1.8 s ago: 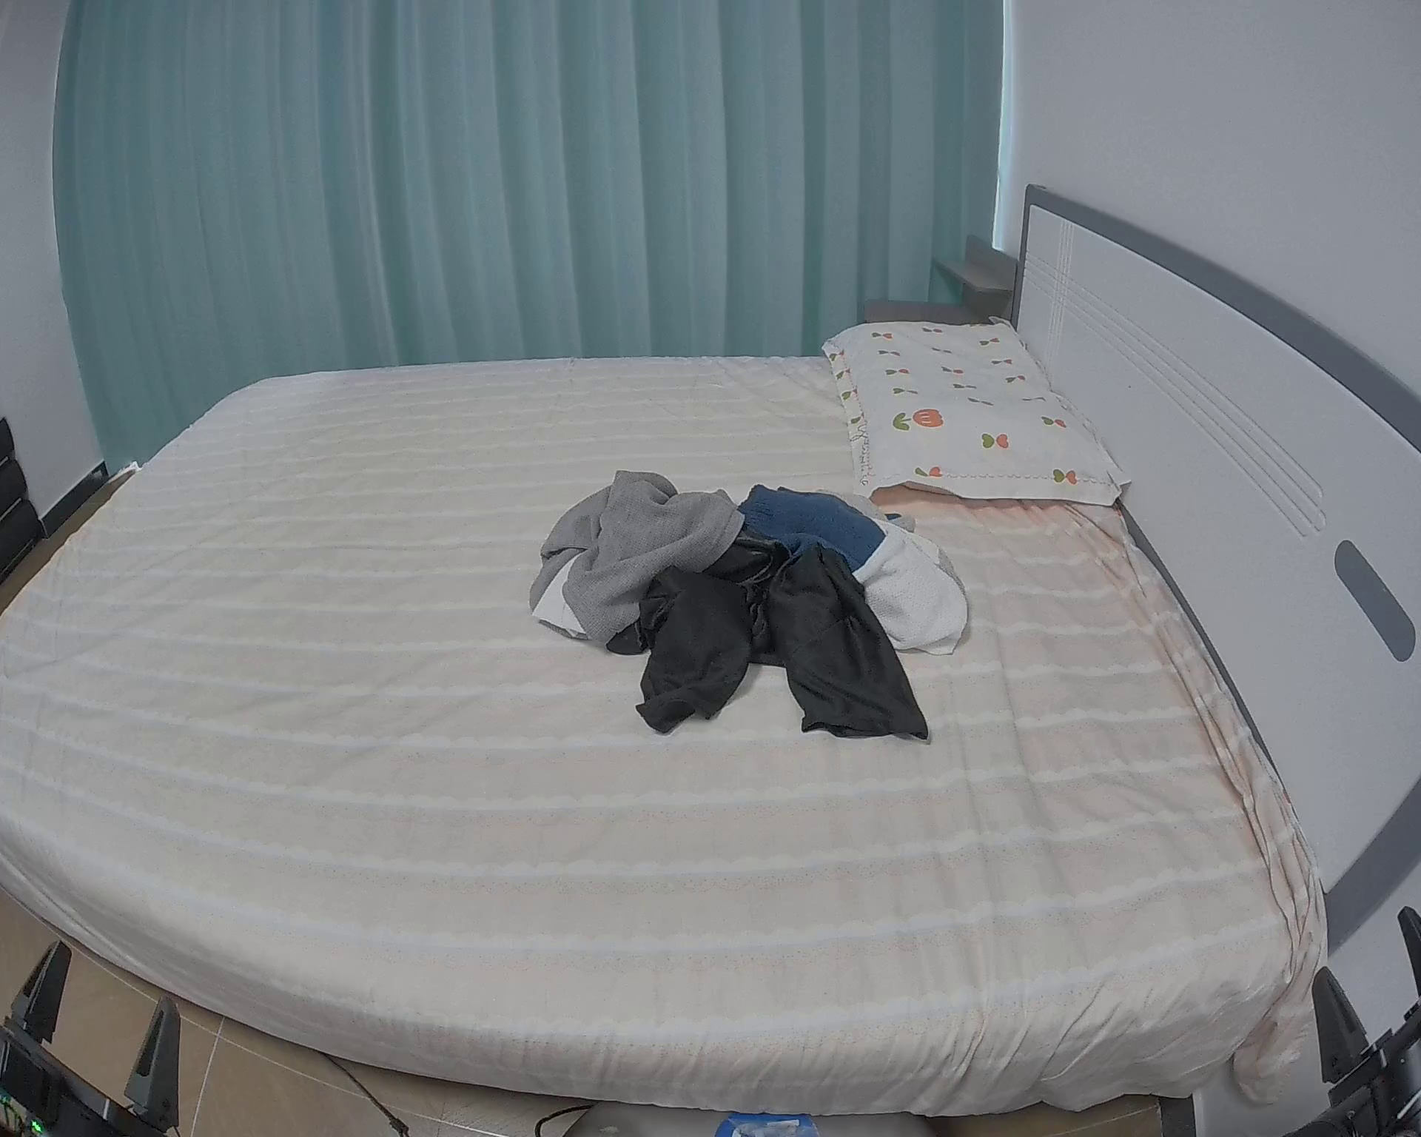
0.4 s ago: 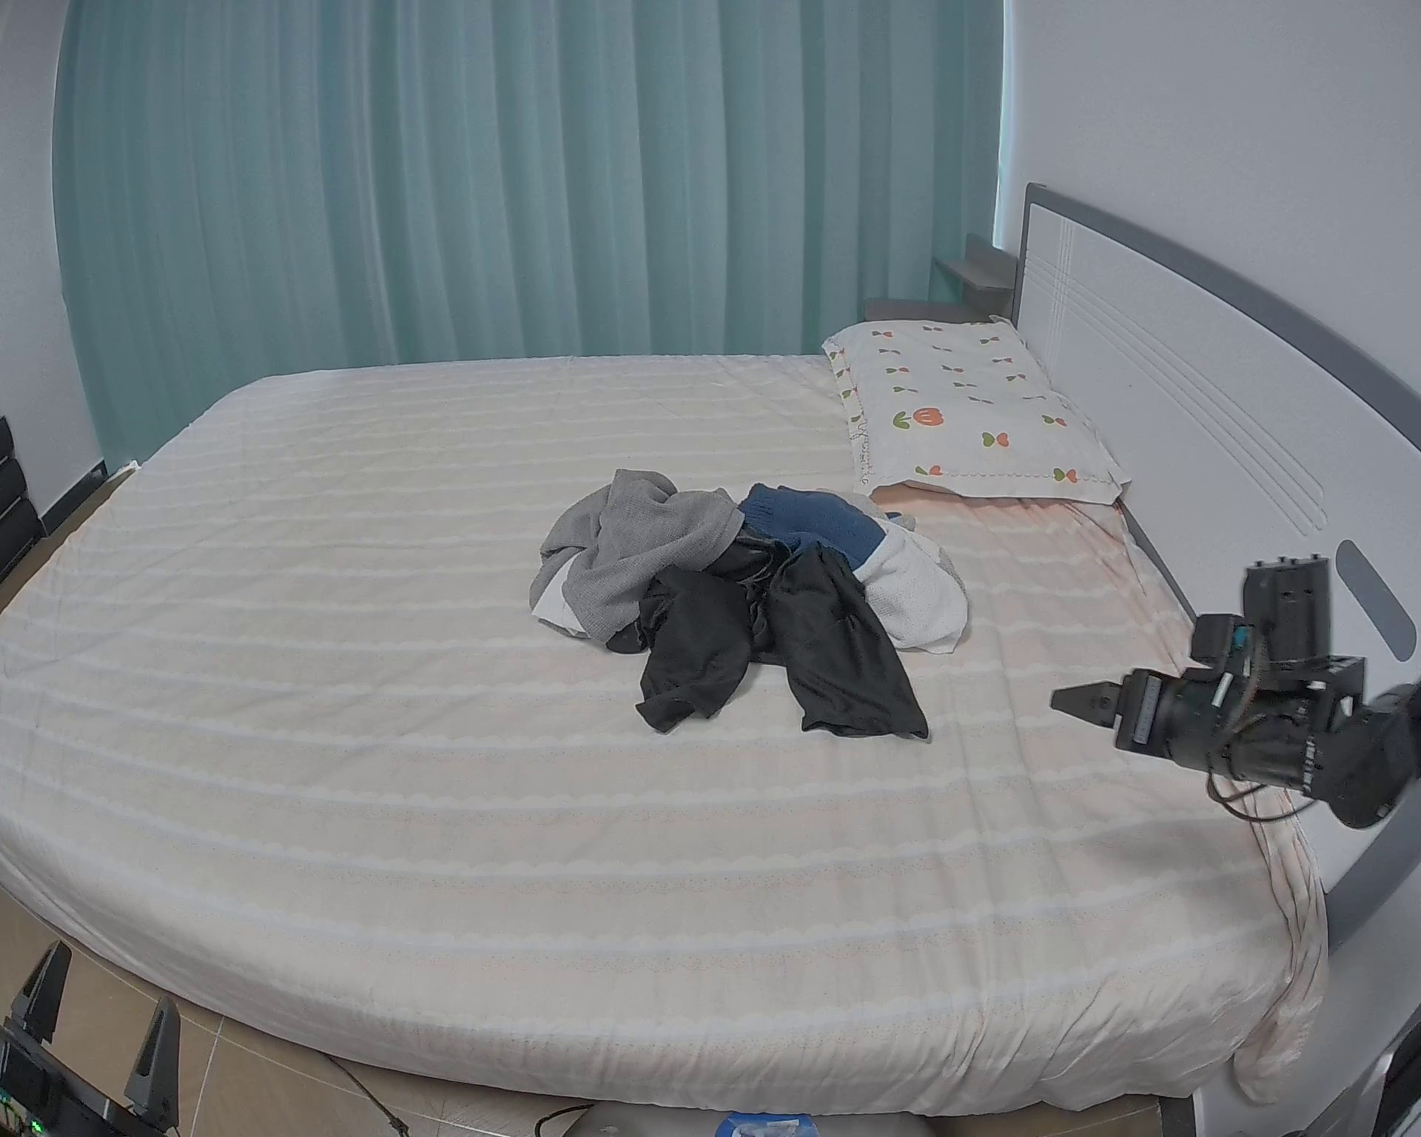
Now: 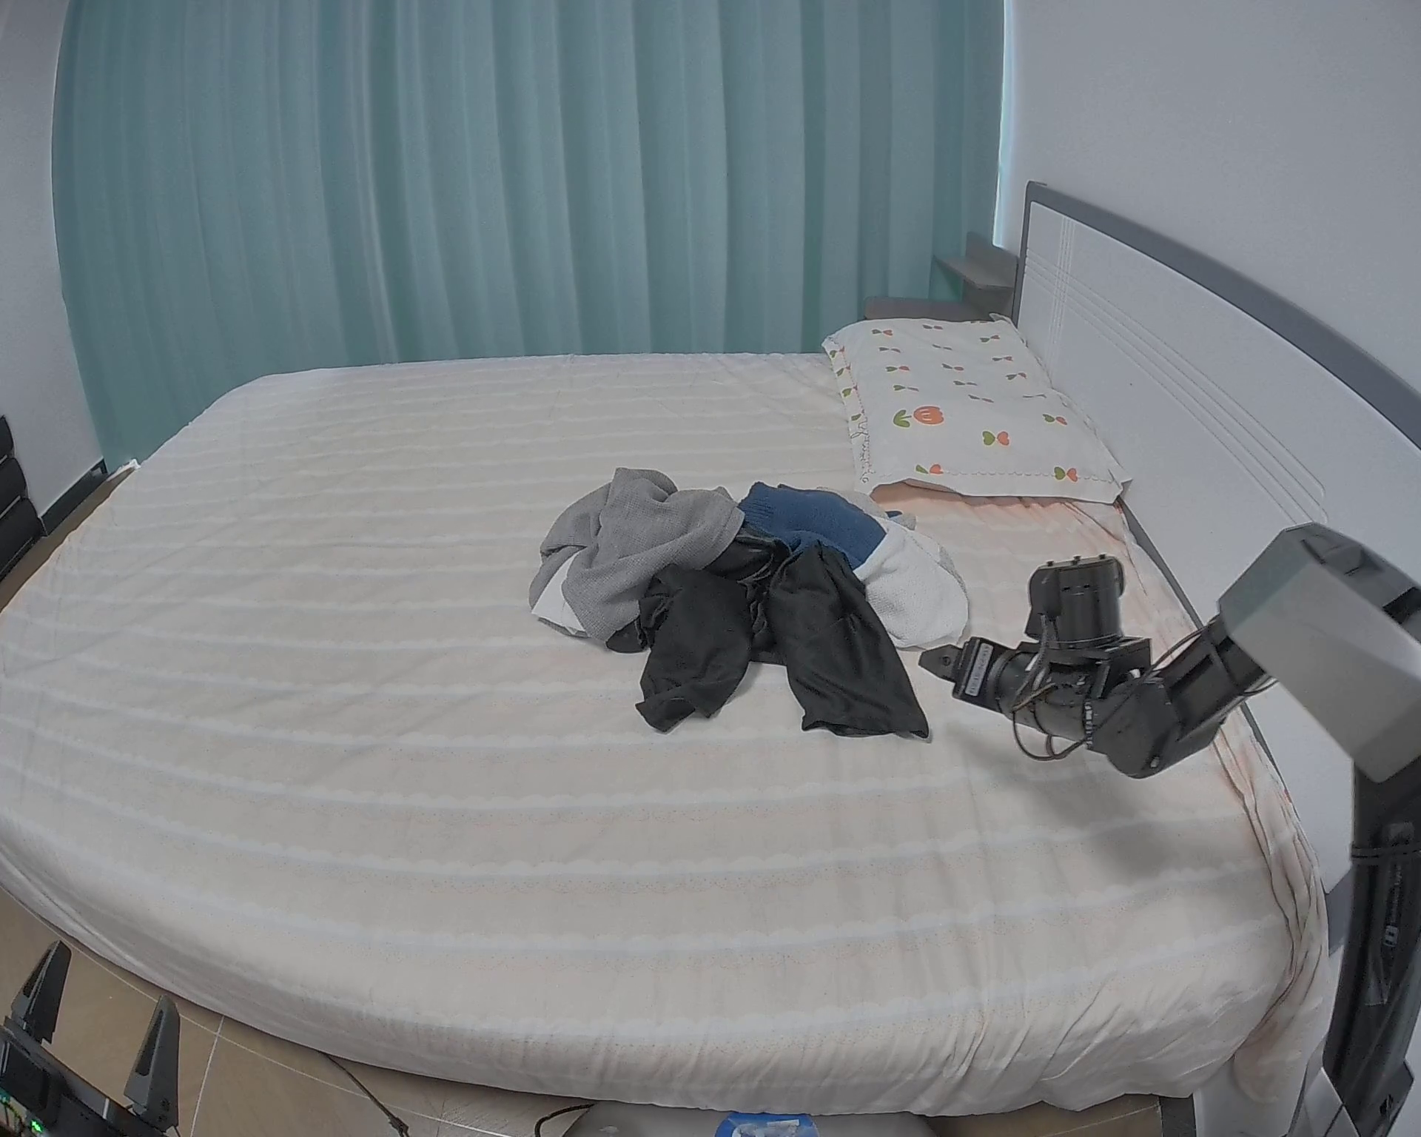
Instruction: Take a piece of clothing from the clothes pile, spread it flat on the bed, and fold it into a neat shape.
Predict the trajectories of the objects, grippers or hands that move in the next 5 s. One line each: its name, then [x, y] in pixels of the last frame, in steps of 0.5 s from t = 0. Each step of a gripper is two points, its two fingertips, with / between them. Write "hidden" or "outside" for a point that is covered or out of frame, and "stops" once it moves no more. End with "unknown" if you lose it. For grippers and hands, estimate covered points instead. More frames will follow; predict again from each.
black T-shirt: [779, 635] [779, 635] [779, 635] [782, 643] [798, 668] [819, 683] [859, 668] [884, 654] [889, 648] [893, 642] [904, 650]
robot's left gripper: [69, 947]/[169, 1001] [69, 947]/[169, 1001] [68, 947]/[169, 1001] [68, 947]/[168, 1001] [63, 944]/[162, 995] [21, 805]/[111, 860] [227, 703]/[337, 745] [503, 754]/[620, 785] [626, 765]/[733, 790] [659, 739]/[759, 756] [664, 747]/[726, 751]
robot's right gripper: [920, 650]/[1000, 681] [871, 667]/[946, 699] [878, 681]/[911, 696] [901, 715]/[905, 718] [939, 727]/[943, 730] [996, 677]/[999, 681] [1037, 504]/[1039, 510] [1015, 439]/[1017, 446] [981, 438]/[984, 445] [1003, 409]/[1005, 417] [1042, 420]/[1044, 428]

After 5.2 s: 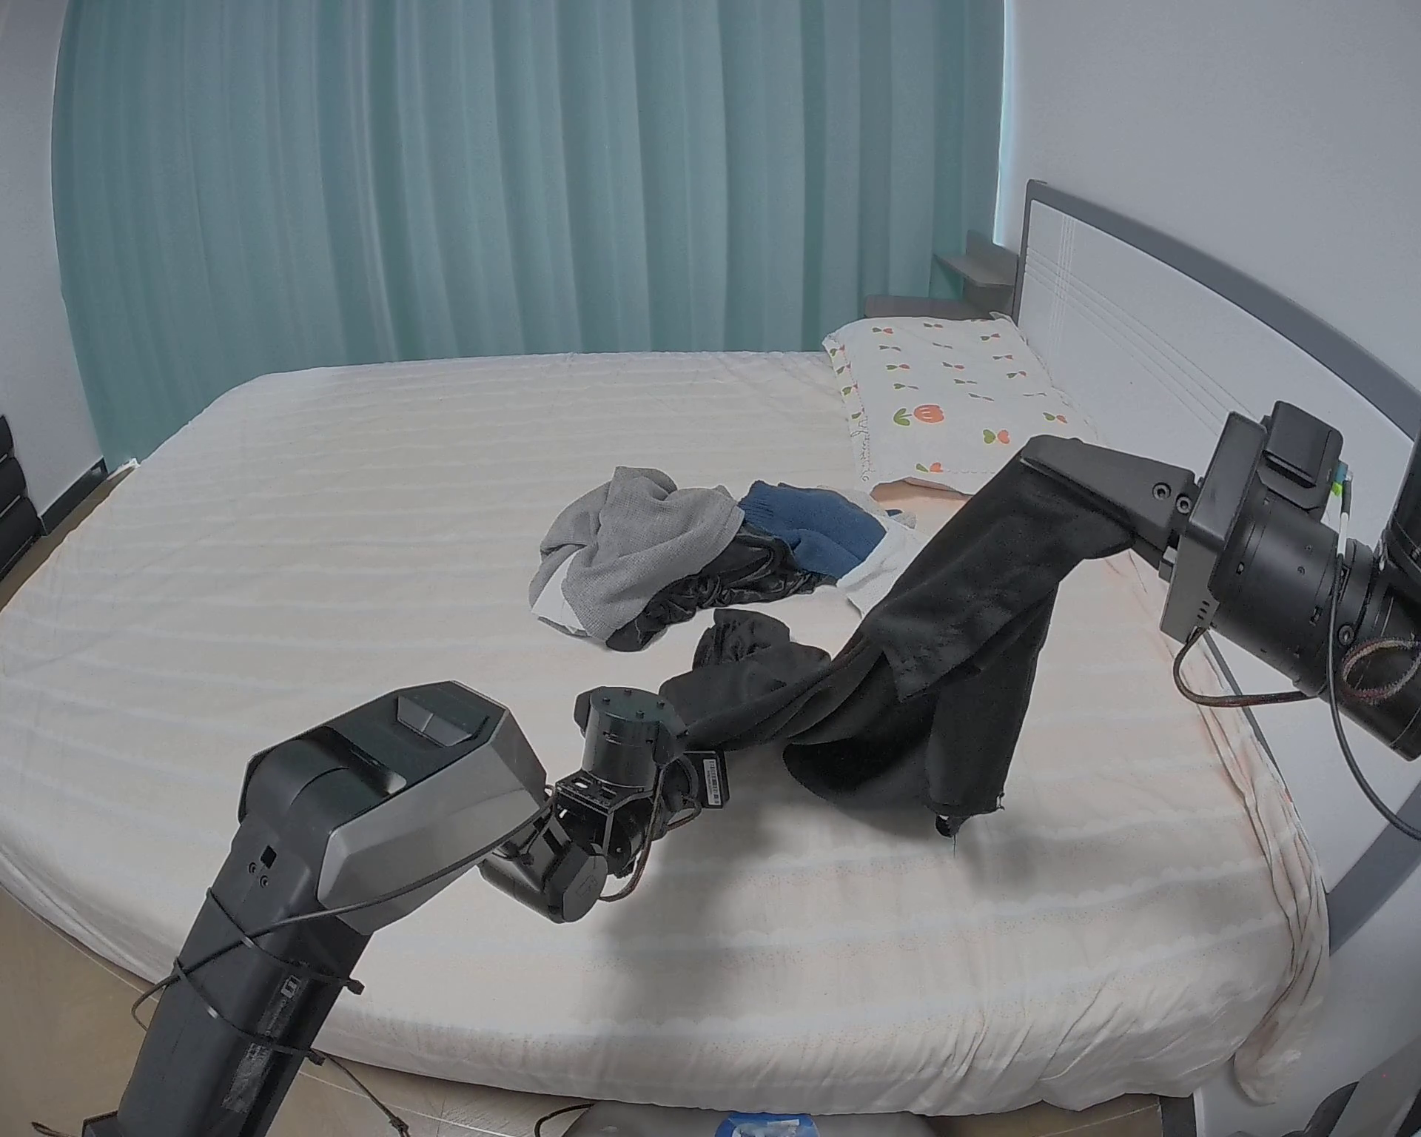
black T-shirt: [910, 657] [897, 668] [857, 666] [814, 711] [794, 755] [792, 757] [791, 753] [791, 742] [817, 724] stops
robot's left gripper: [689, 743]/[696, 743] [664, 742]/[671, 741] [604, 587]/[611, 583] [544, 605]/[550, 599] [553, 722]/[559, 717] [556, 745]/[561, 740] [539, 730]/[544, 725] [530, 709]/[535, 703] [519, 693]/[523, 687] [510, 687]/[514, 681] [501, 680]/[505, 675]
robot's right gripper: [1044, 431]/[1045, 438] [1035, 450]/[1037, 457] [1008, 378]/[1011, 384] [1032, 483]/[1034, 488] [1019, 626]/[1023, 630] [1030, 632]/[1033, 636] [1026, 635]/[1029, 639] [1041, 611]/[1044, 616] [1065, 550]/[1068, 555] [1066, 557]/[1068, 562] [1068, 545]/[1070, 550]

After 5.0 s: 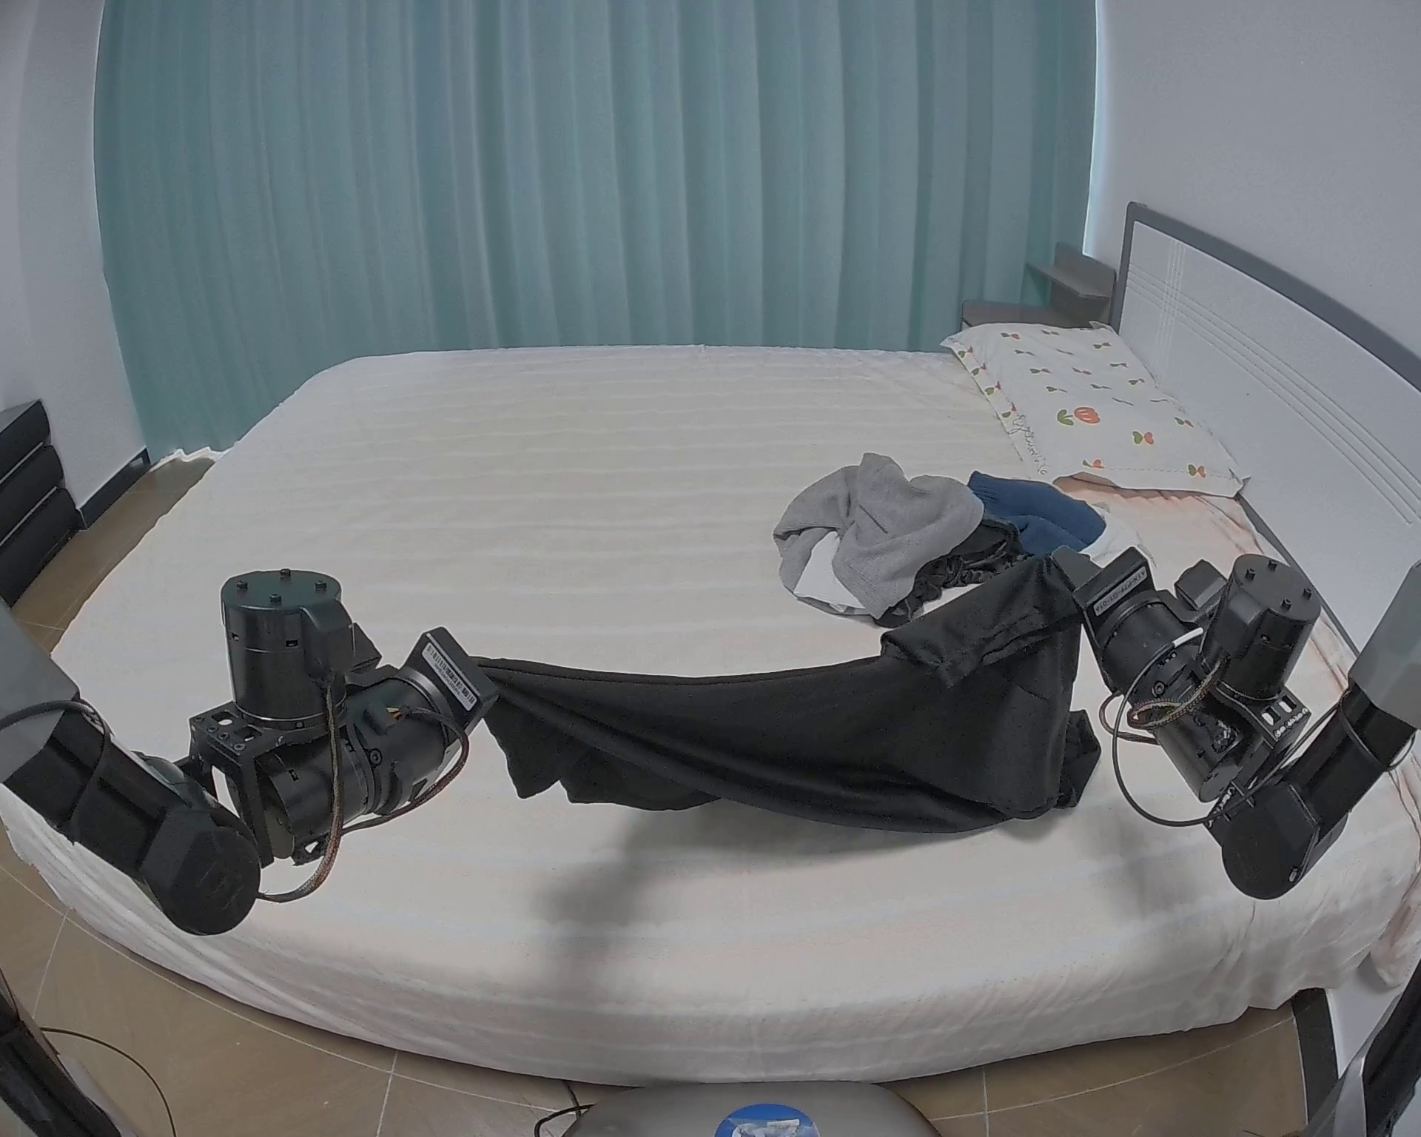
black T-shirt: [826, 722] [828, 719] [830, 718] [831, 723] [836, 743] [846, 715] [847, 624] [844, 572] [861, 625] [837, 721] [813, 817]
robot's left gripper: [501, 680]/[505, 675] [496, 675]/[500, 669] [495, 673]/[499, 667] [497, 675]/[502, 669] [514, 696]/[519, 690] [515, 681]/[519, 675] [468, 589]/[473, 581] [462, 425]/[466, 417] [545, 532]/[550, 526] [590, 607]/[594, 602] [595, 660]/[620, 628]
robot's right gripper: [1068, 545]/[1070, 550] [1080, 538]/[1082, 544] [1086, 529]/[1088, 534] [1084, 533]/[1086, 538] [1086, 546]/[1088, 551] [1131, 489]/[1133, 494] [1244, 305]/[1246, 313] [1286, 82]/[1288, 89] [1159, 251]/[1162, 257] [1053, 437]/[1056, 441] [999, 526]/[1033, 562]

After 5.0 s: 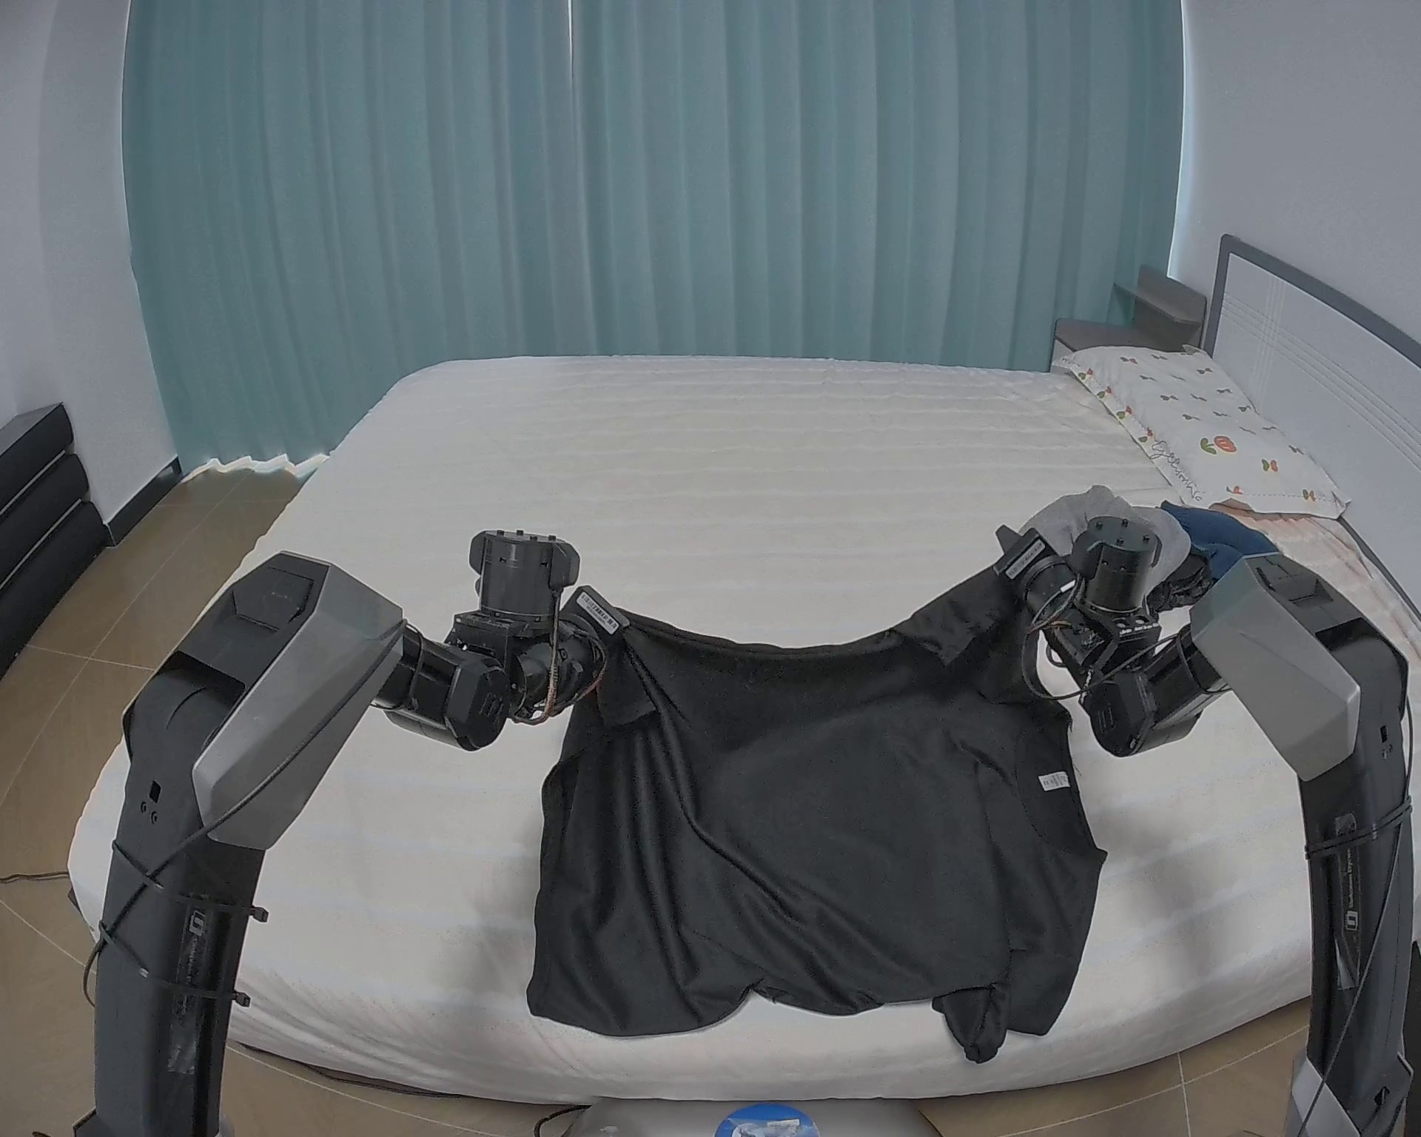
black T-shirt: [813, 817] [813, 836] [813, 844] [813, 844] [811, 826] [808, 795] [808, 786] stops
robot's left gripper: [595, 660]/[620, 628] [532, 751]/[596, 687] [506, 782]/[574, 718] [485, 836]/[553, 772] [491, 891]/[562, 830] [496, 920]/[580, 873] [509, 924]/[602, 888] [524, 934]/[613, 909] [533, 934]/[539, 933] [471, 902]/[476, 901] [447, 857]/[452, 855]
robot's right gripper: [999, 526]/[1033, 562] [1003, 607]/[1060, 657] [1036, 649]/[1088, 702] [1048, 724]/[1099, 780] [1047, 816]/[1101, 866] [1044, 834]/[1101, 882] [1040, 835]/[1097, 882] [1038, 838]/[1096, 884] [1035, 852]/[1095, 892] [1032, 850]/[1091, 890] [1032, 833]/[1079, 865]

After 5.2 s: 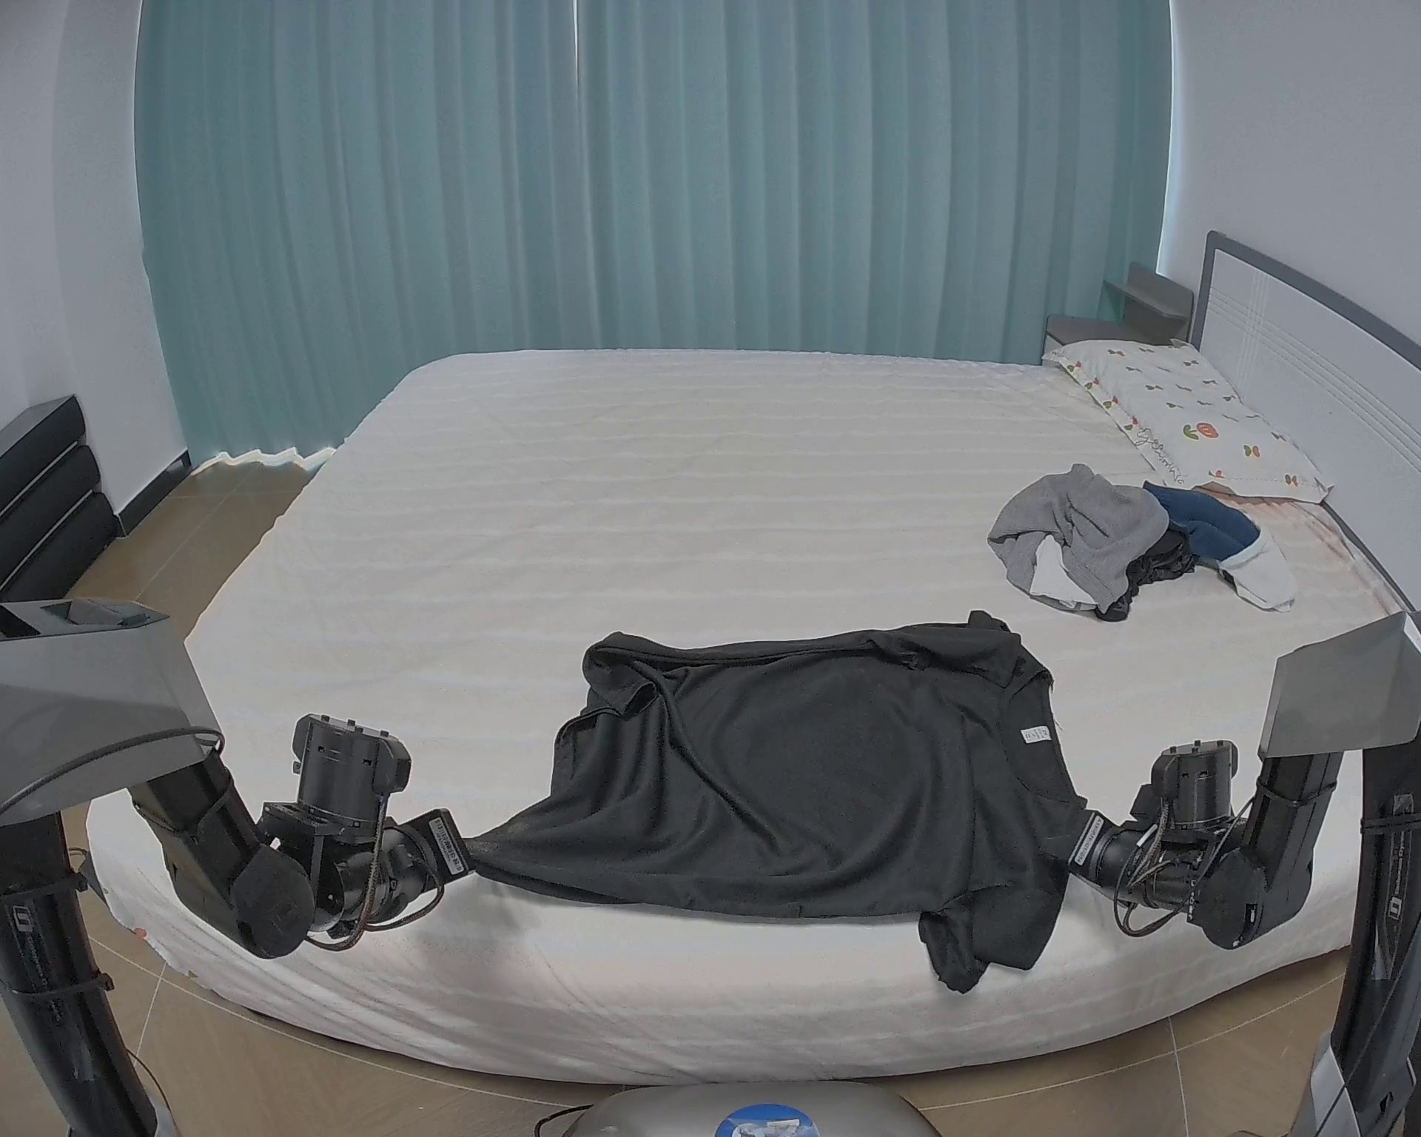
robot's left gripper: [443, 855]/[448, 853] [433, 829]/[438, 826] [426, 833]/[431, 830] [419, 830]/[423, 828] [418, 830]/[423, 828] [419, 833]/[424, 830] [420, 837]/[425, 835] [422, 850]/[427, 847] [424, 852]/[429, 850] [429, 888]/[435, 887] [433, 985]/[439, 985]
robot's right gripper: [1052, 834]/[1059, 839] [1061, 738]/[1065, 741] [1043, 784]/[1096, 828] [1043, 795]/[1096, 835] [1069, 745]/[1072, 747] [1048, 701]/[1061, 711] [1051, 715]/[1102, 759] [1028, 818]/[1087, 849] [998, 838]/[1049, 860] [1072, 869]/[1075, 870] [1135, 898]/[1139, 899]

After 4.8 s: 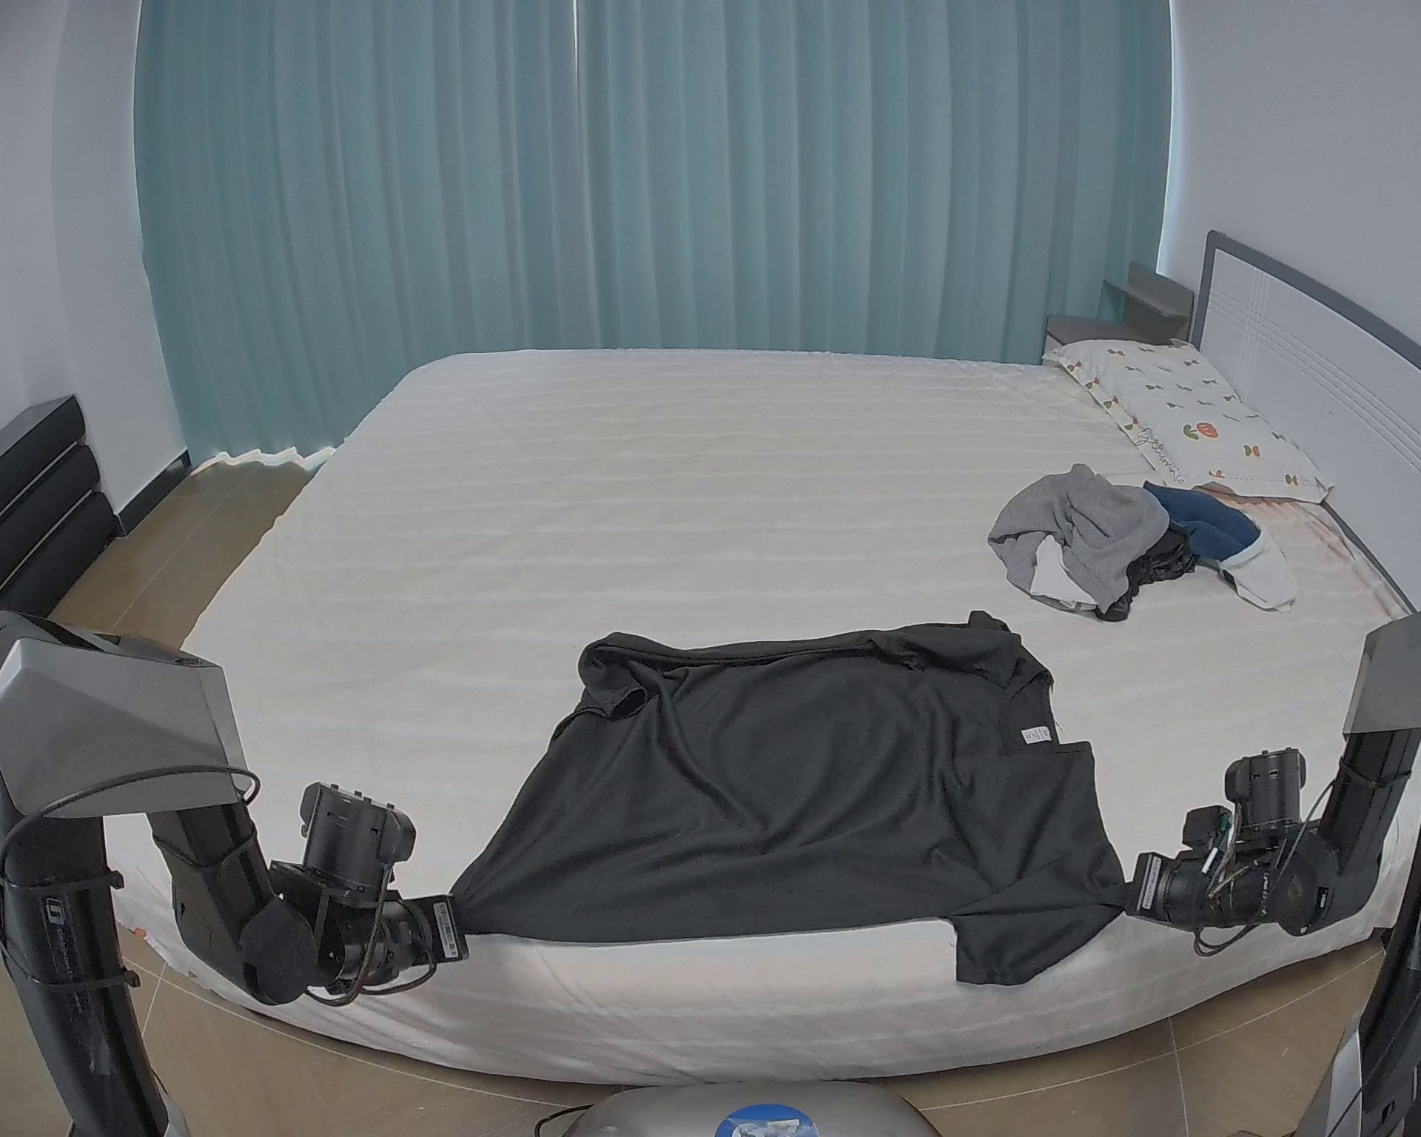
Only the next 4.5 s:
black T-shirt: [808, 793] [821, 809] [822, 811] [823, 811] [795, 814] [788, 847] [788, 866] stops
robot's left gripper: [434, 940]/[439, 939] [449, 990]/[455, 991] [477, 952]/[483, 951] [509, 910]/[515, 908] [518, 879]/[523, 877] [507, 857]/[512, 854] [513, 784]/[521, 778] [510, 723]/[581, 667] [501, 733]/[576, 696] [538, 707]/[544, 705]
robot's right gripper: [1113, 891]/[1116, 892] [1151, 916]/[1155, 916] [1101, 884]/[1164, 905] [1089, 787]/[1132, 849] [1076, 802]/[1116, 867] [1065, 816]/[1107, 880] [1054, 826]/[1098, 889] [1051, 829]/[1094, 891] [1041, 843]/[1084, 901] [1041, 850]/[1083, 908]

